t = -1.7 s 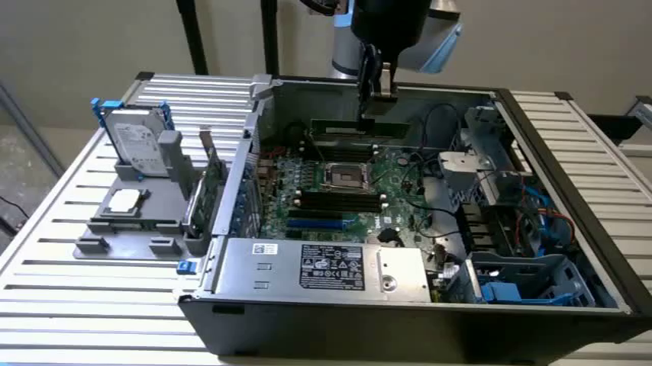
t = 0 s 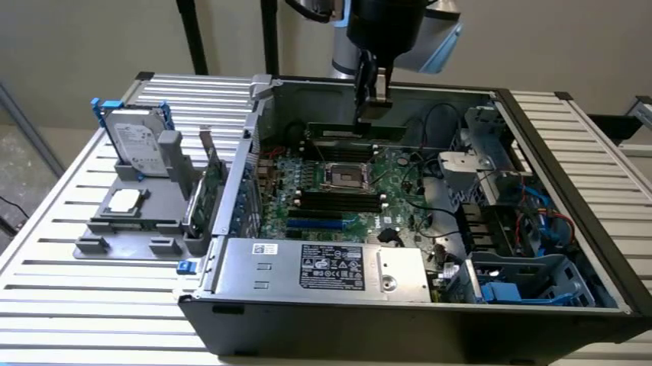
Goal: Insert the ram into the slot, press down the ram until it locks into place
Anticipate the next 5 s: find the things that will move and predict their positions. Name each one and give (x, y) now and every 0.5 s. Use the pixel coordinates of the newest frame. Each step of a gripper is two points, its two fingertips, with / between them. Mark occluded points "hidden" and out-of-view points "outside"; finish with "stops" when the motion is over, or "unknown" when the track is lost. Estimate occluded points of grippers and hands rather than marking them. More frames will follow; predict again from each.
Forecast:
green RAM stick: (357, 132) (354, 137) (351, 142) (349, 147) (348, 153) (347, 158) (347, 162) (347, 167) (347, 172) (347, 177) (346, 183)
gripper: (361, 124)/(362, 125) (356, 129)/(356, 130) (354, 134)/(354, 136) (354, 140)/(354, 141) (354, 145)/(354, 146) (353, 150)/(353, 152) (353, 156)/(353, 157) (352, 161)/(352, 162) (352, 166)/(352, 167) (351, 170)/(351, 172) (350, 175)/(350, 176)

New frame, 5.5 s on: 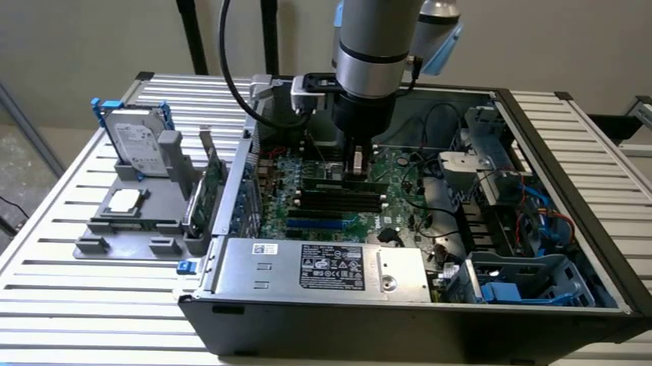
green RAM stick: (344, 188) (342, 192) (341, 195) (341, 196) stops
gripper: (349, 179)/(349, 180) (347, 183)/(347, 184) (346, 187)/(346, 188) (346, 190)/(346, 191) stops

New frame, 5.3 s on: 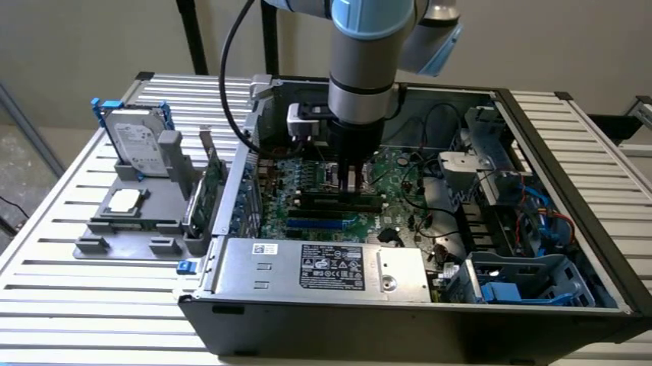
gripper: (344, 195)/(344, 196) (344, 196)/(344, 197) (344, 192)/(344, 199) (345, 184)/(346, 191) (346, 183)/(346, 187) (346, 184)/(346, 184) (346, 183)/(346, 183) (346, 183)/(346, 183) (346, 184)/(346, 185) (345, 189)/(345, 189) (344, 193)/(344, 193)

